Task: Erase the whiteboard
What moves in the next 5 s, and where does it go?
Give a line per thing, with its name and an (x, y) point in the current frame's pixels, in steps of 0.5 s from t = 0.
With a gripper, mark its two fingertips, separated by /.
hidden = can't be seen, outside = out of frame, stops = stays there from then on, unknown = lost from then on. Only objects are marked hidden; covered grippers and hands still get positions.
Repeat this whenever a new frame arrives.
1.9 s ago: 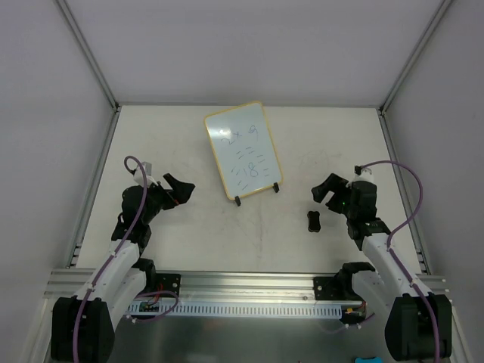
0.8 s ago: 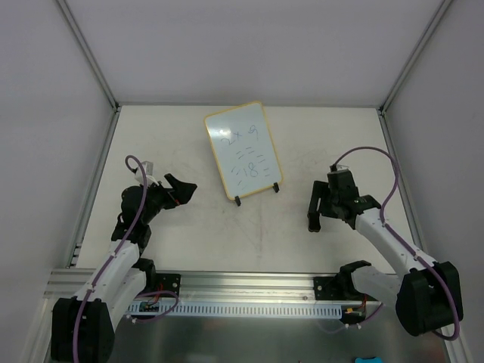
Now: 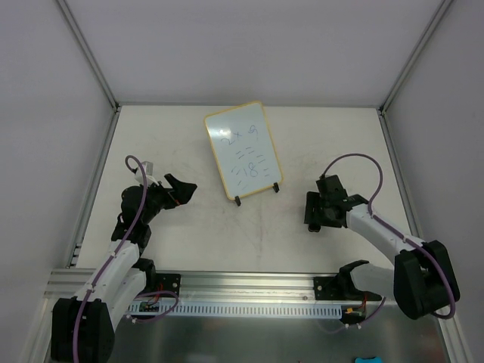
small black eraser: (314, 222) (314, 222) (314, 222) (313, 222) (311, 215) (292, 189) (280, 170) (277, 163) (273, 158) (273, 159) (271, 162)
robot's left gripper: (178, 188)/(195, 184) (178, 189)/(195, 184) (178, 188)/(195, 184) (178, 188)/(195, 184) (178, 188)/(195, 184) (178, 181)/(195, 179) (188, 169)/(201, 168) (199, 139)/(209, 142) (199, 129)/(209, 131) (205, 134)/(211, 134) (214, 133)/(216, 134)
robot's right gripper: (306, 221)/(324, 223) (305, 218)/(320, 220) (307, 219)/(319, 220) (309, 219)/(316, 220) (307, 212)/(314, 212) (288, 184)/(295, 184) (279, 170)/(286, 169) (274, 160)/(281, 158) (271, 158)/(278, 156) stops

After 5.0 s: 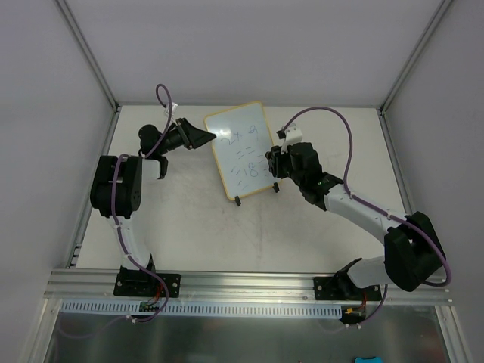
small black eraser: (271, 162) (271, 162) (269, 162) (271, 167) (272, 166) (271, 165) (255, 171) (231, 183) (234, 185) (253, 181) (267, 175)
robot's right gripper: (269, 161)/(276, 159) (269, 161)/(275, 159) (267, 161)/(273, 159) (269, 166)/(276, 164) (270, 164)/(276, 162) (267, 164)/(273, 163) (252, 168)/(259, 167) (228, 182)/(234, 180) (227, 184)/(233, 182) (253, 181)/(259, 180) (266, 174)/(272, 173)

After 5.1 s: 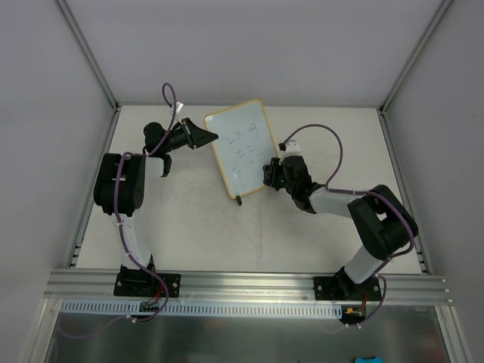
small black eraser: (268, 175) (279, 166) (272, 169) (256, 174) (236, 186) (239, 182) (252, 174) (265, 174) (250, 182) (252, 180) (263, 170)
robot's right gripper: (267, 173)/(272, 173) (277, 164)/(282, 164) (268, 168)/(274, 168) (253, 172)/(259, 171) (232, 186)/(238, 184) (237, 181)/(243, 179) (250, 172)/(256, 171) (266, 172)/(272, 171) (250, 178)/(256, 176) (246, 176)/(252, 175) (270, 166)/(276, 166)

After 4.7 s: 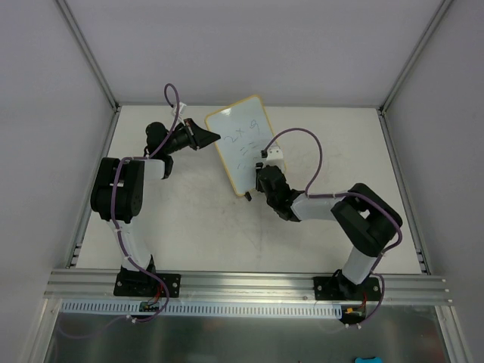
small black eraser: (261, 177) (265, 164) (269, 150) (267, 151) (250, 159) (238, 165) (257, 158) (273, 152) (265, 156) (241, 166) (240, 164)
robot's right gripper: (258, 174)/(264, 173) (273, 158)/(279, 158) (267, 149)/(273, 148) (267, 148)/(273, 148) (247, 158)/(253, 157) (234, 165)/(240, 163) (258, 155)/(264, 155) (275, 150)/(281, 151) (268, 153)/(274, 153) (232, 171)/(238, 169) (235, 167)/(241, 165)

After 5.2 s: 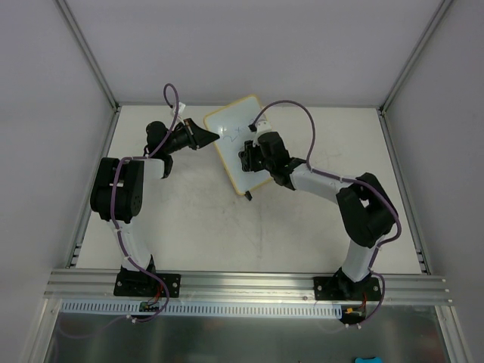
small black eraser: (245, 160) (265, 146) (261, 146) (247, 151) (244, 151) (266, 139) (263, 146) (244, 160) (236, 168) (238, 160) (234, 142)
robot's right gripper: (244, 159)/(249, 158) (264, 145)/(269, 145) (262, 145)/(268, 144) (240, 154)/(246, 151) (235, 156)/(241, 154) (263, 139)/(268, 138) (267, 140)/(273, 139) (241, 160)/(247, 158) (229, 171)/(234, 169) (238, 164)/(244, 161) (231, 138)/(237, 136)

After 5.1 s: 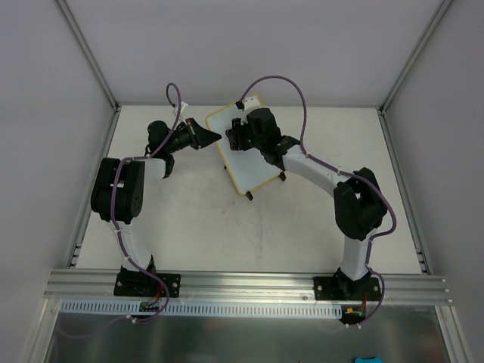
small black eraser: (232, 138) (228, 141) (231, 141) (243, 137) (275, 127) (276, 129) (279, 131) (269, 131) (263, 134) (245, 143) (231, 145)
robot's right gripper: (230, 138)/(235, 136) (226, 141)/(232, 139) (226, 145)/(232, 142) (243, 137)/(249, 135) (273, 127)/(279, 126) (274, 129)/(280, 128) (281, 131)/(287, 130) (266, 131)/(272, 130) (262, 132)/(268, 131) (240, 146)/(246, 144) (225, 145)/(231, 143)

